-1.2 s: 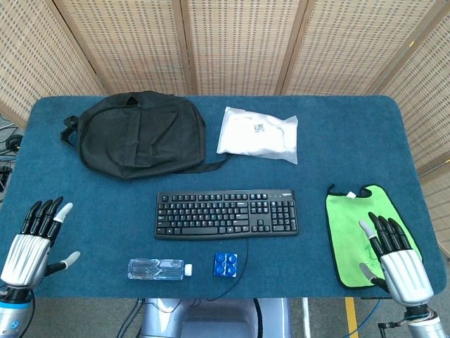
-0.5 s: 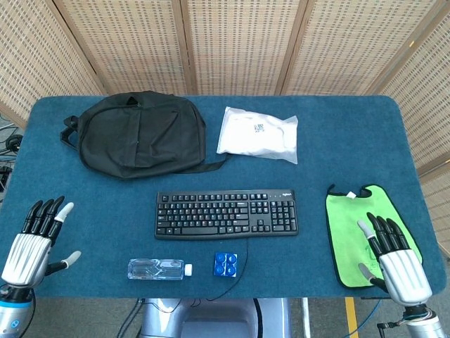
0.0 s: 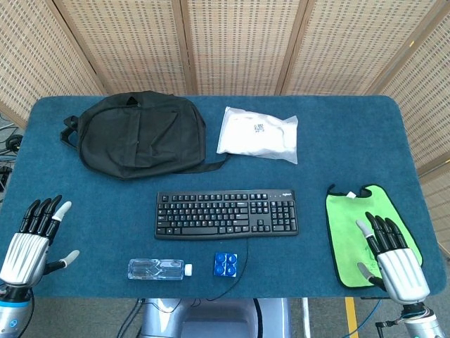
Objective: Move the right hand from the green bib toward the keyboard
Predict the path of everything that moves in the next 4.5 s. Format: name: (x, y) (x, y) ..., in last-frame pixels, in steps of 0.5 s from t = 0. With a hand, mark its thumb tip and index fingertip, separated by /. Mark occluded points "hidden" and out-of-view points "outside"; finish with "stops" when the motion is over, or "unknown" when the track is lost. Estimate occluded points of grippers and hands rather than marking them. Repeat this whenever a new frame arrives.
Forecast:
right robot hand: (359, 264)/(358, 222) (352, 256)/(348, 215) (335, 247)/(320, 215) (320, 247)/(303, 217) (312, 243)/(296, 214) (313, 237)/(299, 210) (313, 235)/(299, 209) (311, 236)/(296, 211) (310, 237)/(295, 212) (310, 233)/(295, 207)

